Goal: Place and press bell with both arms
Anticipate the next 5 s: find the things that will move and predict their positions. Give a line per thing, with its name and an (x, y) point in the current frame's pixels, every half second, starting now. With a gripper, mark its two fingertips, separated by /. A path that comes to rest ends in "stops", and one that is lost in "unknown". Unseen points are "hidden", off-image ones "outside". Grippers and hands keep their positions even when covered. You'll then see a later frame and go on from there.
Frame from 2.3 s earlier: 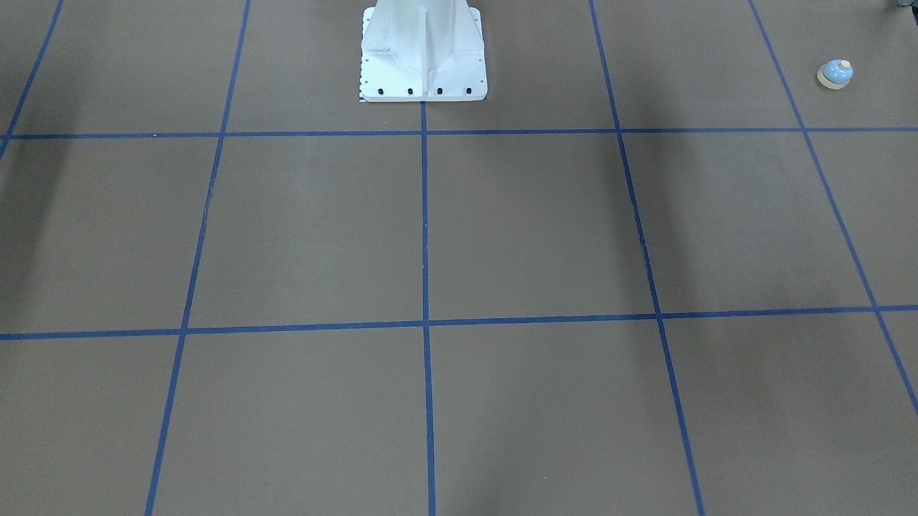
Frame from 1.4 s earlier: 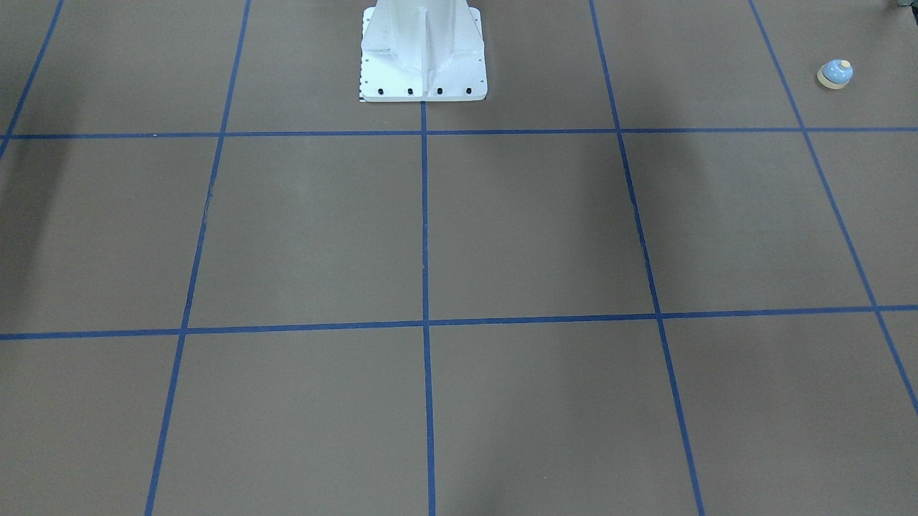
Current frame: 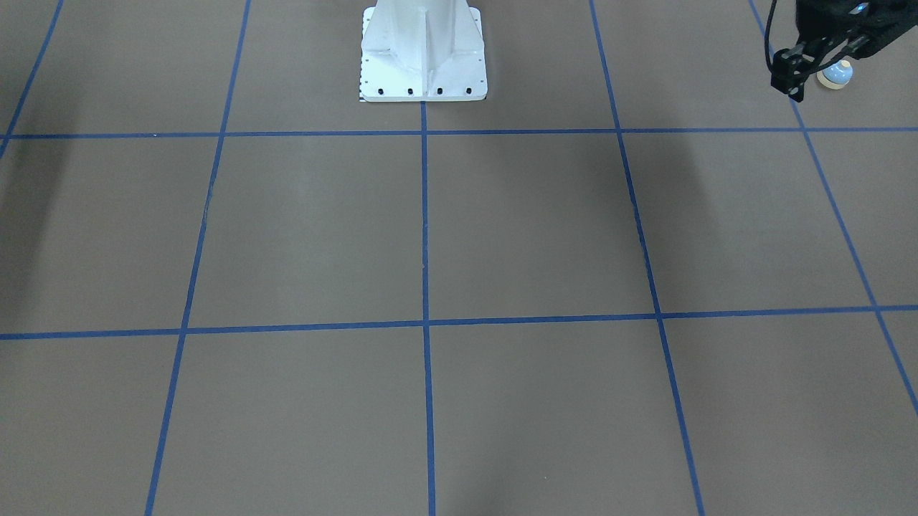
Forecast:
robot's left gripper: (854, 60)/(800, 98) (789, 48)/(761, 95) (762, 29)/(756, 72) (752, 31)/(759, 66) (769, 37)/(778, 70) (792, 44)/(800, 76) (806, 44)/(814, 75) (820, 50)/(828, 80) (832, 55)/(839, 86) (839, 57)/(847, 88) (844, 62)/(851, 92)

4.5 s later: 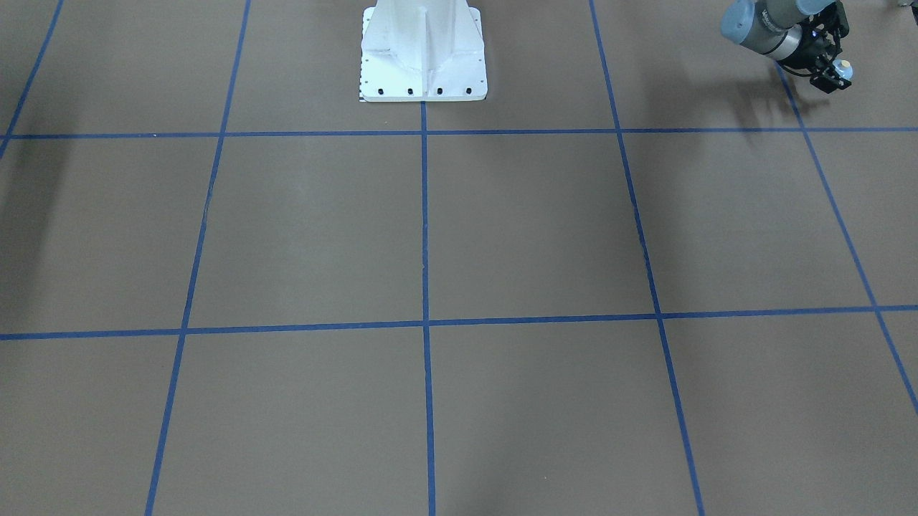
small blue bell: (835, 73) (835, 73) (836, 73) (838, 71) (854, 51) (828, 27) (788, 17) (725, 31) (663, 44) (639, 80) (593, 126)
robot's left gripper: (839, 57)/(846, 88) (844, 61)/(851, 92) (844, 62)/(850, 92) (847, 66)/(852, 86) (861, 46)/(866, 68) (837, 23)/(840, 47) outside/(794, 24) (739, 1)/(735, 28) (668, 37)/(660, 63) (651, 80)/(633, 104) (629, 129)/(599, 146)

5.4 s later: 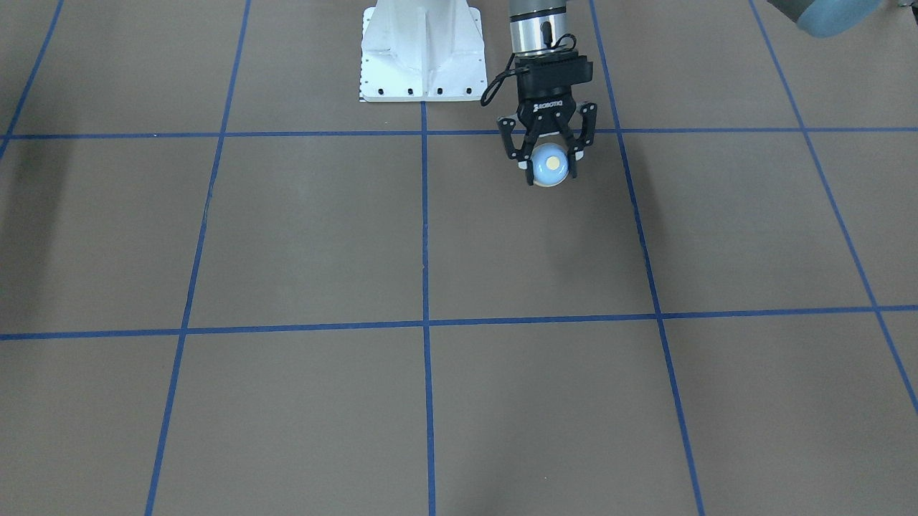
small blue bell: (549, 165) (478, 215) (446, 259) (419, 301) (419, 305) (420, 310) stops
robot's left gripper: (570, 180)/(533, 186) (500, 233)/(462, 229) (448, 288)/(412, 281) (434, 320)/(398, 312) (435, 329)/(400, 320) (433, 330)/(398, 322) (435, 332)/(400, 324) (434, 333)/(400, 324) (444, 332)/(393, 320) (456, 355)/(401, 342) (509, 390)/(449, 378)

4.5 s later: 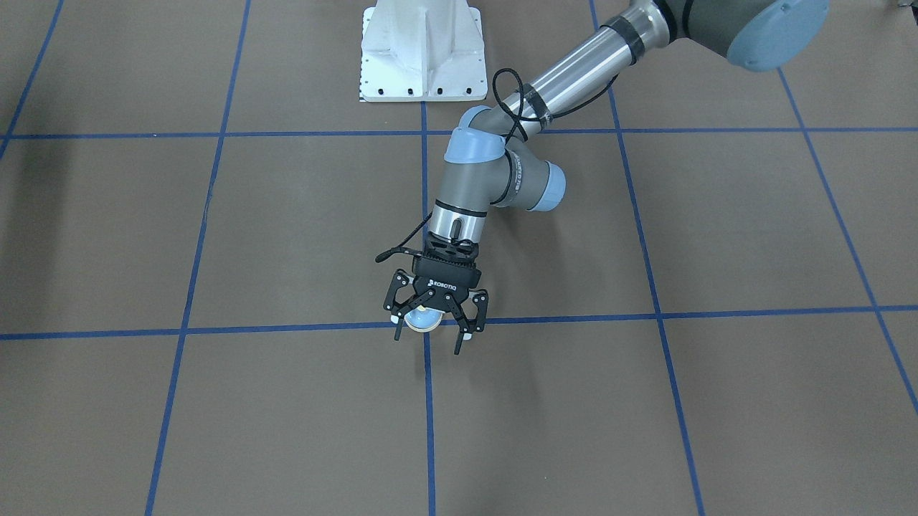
robot's left gripper: (453, 353)/(399, 339) (503, 387)/(444, 376) (599, 408)/(539, 395) (730, 392)/(669, 374) (838, 358)/(775, 340) (878, 326)/(815, 309) (894, 303)/(832, 287) outside/(863, 270) outside/(872, 262) stops
robot's right gripper: outside outside outside (87, 266)/(14, 276) (264, 253)/(198, 257) (370, 262)/(311, 263) (409, 284)/(376, 284) (414, 293)/(414, 293) (422, 305)/(422, 305) stops

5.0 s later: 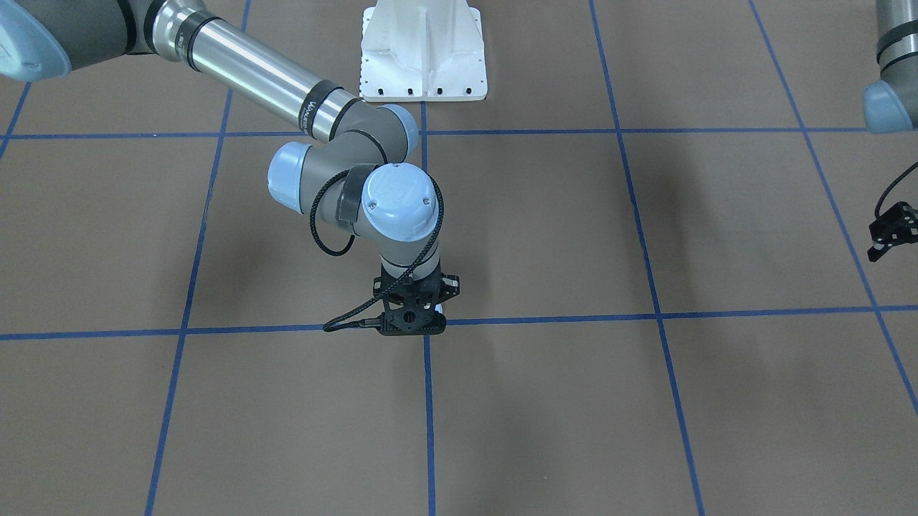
robot's left gripper: outside/(873, 259) outside/(873, 259) outside/(879, 254) outside/(908, 229) outside outside outside stops
robot's right gripper: (421, 309)/(421, 309) (423, 309)/(423, 309) (397, 289)/(372, 290) (253, 274)/(193, 283) (117, 267)/(53, 282) outside outside outside outside outside outside

